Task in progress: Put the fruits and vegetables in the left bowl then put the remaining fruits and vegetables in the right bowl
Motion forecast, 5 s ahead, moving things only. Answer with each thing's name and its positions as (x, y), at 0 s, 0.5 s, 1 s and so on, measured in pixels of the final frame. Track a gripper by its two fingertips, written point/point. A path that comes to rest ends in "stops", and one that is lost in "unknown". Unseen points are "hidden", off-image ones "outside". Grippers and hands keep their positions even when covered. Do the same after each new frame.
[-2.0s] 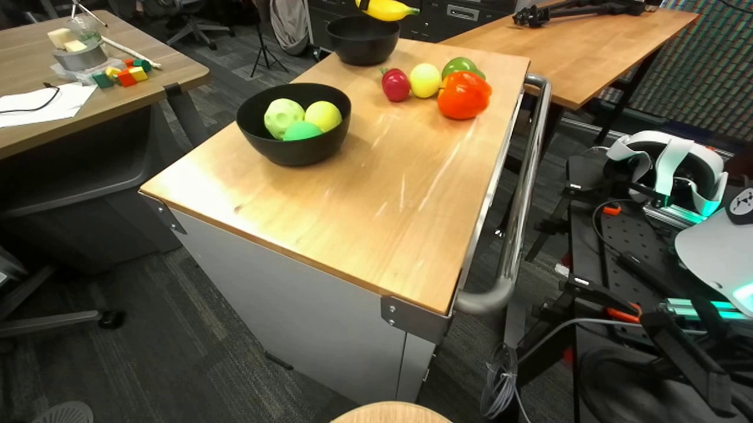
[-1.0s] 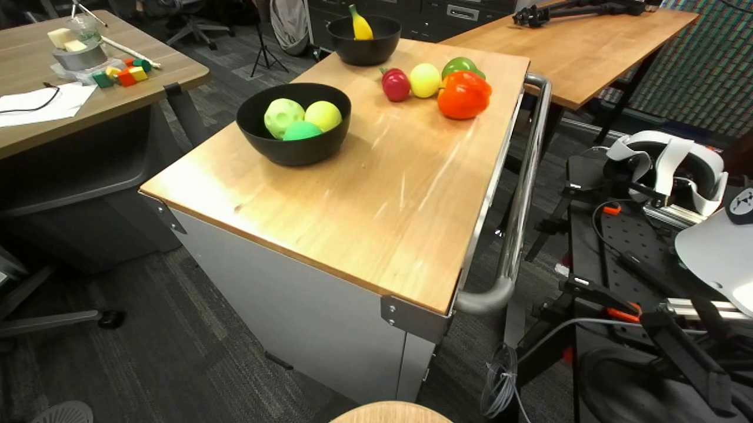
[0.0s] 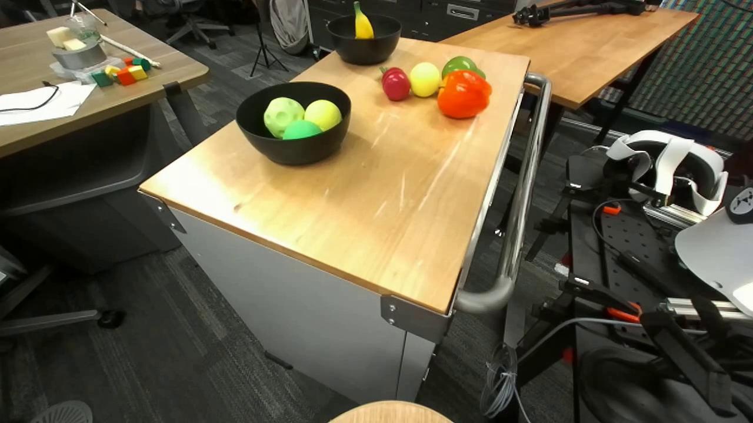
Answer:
black bowl: (364, 40) (364, 40) (364, 40) (364, 40) (367, 41) (367, 43) (358, 46) (349, 49) stops
gripper: outside (360, 30)/(340, 31) (353, 38)/(352, 39) (352, 41)/(350, 41) (358, 56)/(356, 56) (361, 64)/(359, 64) (354, 70)/(352, 71) (349, 75)/(348, 76) (348, 32)/(341, 37) outside outside

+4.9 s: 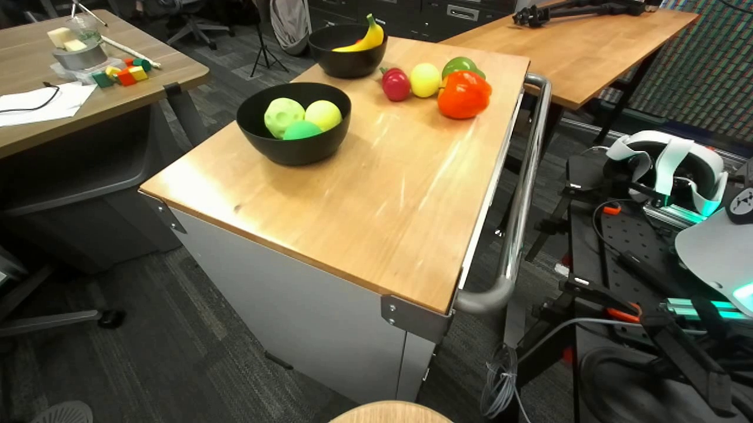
red-orange bell pepper: (464, 95) (464, 95) (464, 95) (464, 95) (464, 95) (472, 95) (489, 97) (495, 93) stops
gripper: outside outside outside outside/(379, 24) (400, 69)/(427, 82) (440, 82)/(471, 96) (462, 107)/(485, 120) (461, 110)/(472, 117) (441, 88)/(469, 111) (463, 73)/(502, 95) (477, 73)/(518, 95)

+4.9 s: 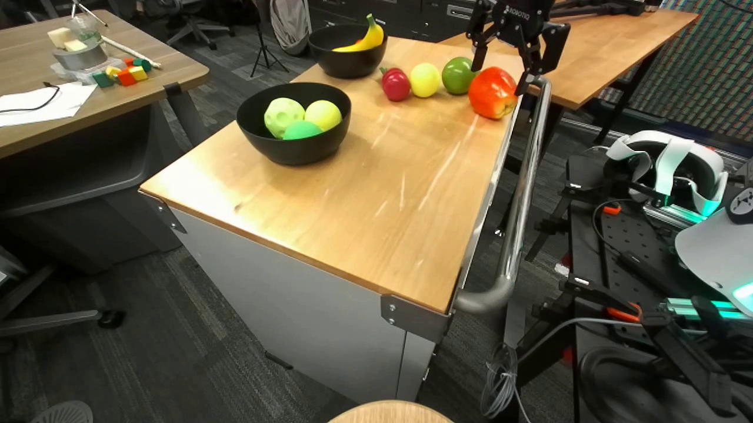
red-orange bell pepper: (493, 93) (501, 95) (495, 85) (484, 67) (459, 37) (356, 9) (298, 48) (282, 77) (282, 81) stops
gripper: (476, 72)/(516, 94) (487, 76)/(526, 98) (493, 82)/(524, 99) (489, 79)/(519, 97) (464, 12)/(494, 39) outside (293, 28)/(317, 54) (284, 65)/(304, 86) (290, 69)/(320, 92) (306, 38)/(343, 56) outside/(349, 11)

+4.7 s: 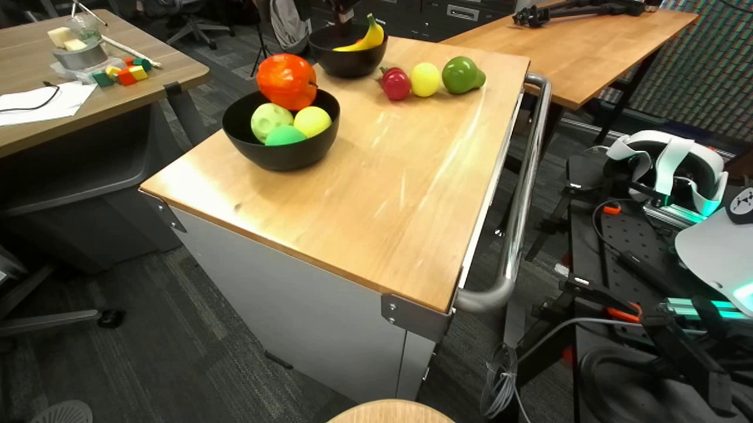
red radish with green leaves: (395, 83) (395, 83) (395, 83) (395, 83) (395, 83) (395, 83) (393, 83) (386, 81) (380, 75) (369, 55) hidden
gripper: (308, 19)/(346, 37) outside/(359, 7) outside/(370, 11) (356, 27)/(376, 54) (392, 61)/(409, 97) (392, 64)/(409, 100) (393, 71)/(405, 102) (381, 75)/(390, 98) (377, 81)/(391, 102) (363, 58)/(383, 82) outside

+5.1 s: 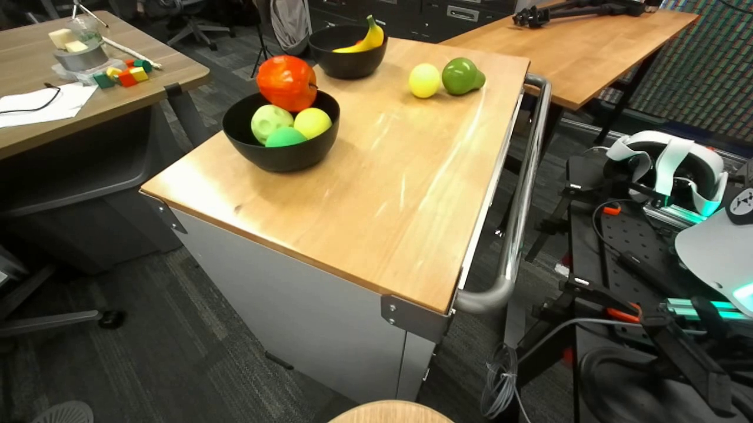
red radish with green leaves: hidden hidden (331, 20) (336, 48) (345, 51) stops
gripper: outside outside/(354, 3) (336, 2)/(342, 18) outside/(341, 10) outside outside outside outside outside (292, 2)/(290, 27) (314, 17)/(313, 43)

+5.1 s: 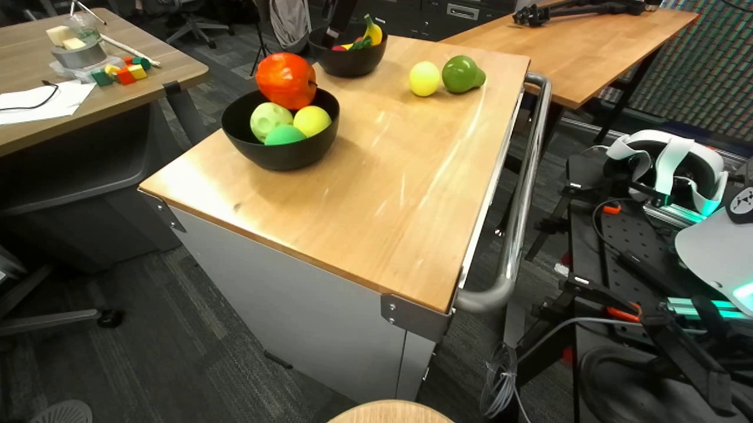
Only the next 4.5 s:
yellow lemon: (425, 80) (425, 80) (425, 80) (424, 79) (424, 77) (424, 76) (417, 70) (393, 53) (366, 26) (345, 5)
gripper: (326, 22)/(327, 50) (384, 15)/(391, 48) (426, 20)/(430, 54) (425, 60)/(429, 88) (418, 62)/(421, 88) (422, 63)/(426, 91) (424, 73)/(427, 92) (385, 33)/(387, 50) outside (345, 16)/(339, 28)

